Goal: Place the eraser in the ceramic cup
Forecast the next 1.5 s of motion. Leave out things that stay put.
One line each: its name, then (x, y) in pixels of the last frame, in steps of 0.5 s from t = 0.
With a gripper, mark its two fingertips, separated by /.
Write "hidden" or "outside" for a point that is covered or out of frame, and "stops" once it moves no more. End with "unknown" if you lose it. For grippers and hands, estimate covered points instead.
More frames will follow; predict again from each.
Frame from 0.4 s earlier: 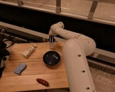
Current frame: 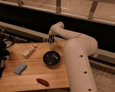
robot's right gripper: (50, 35)/(53, 35) (50, 34)/(53, 34) (50, 33)/(53, 34) (48, 32)/(56, 33)

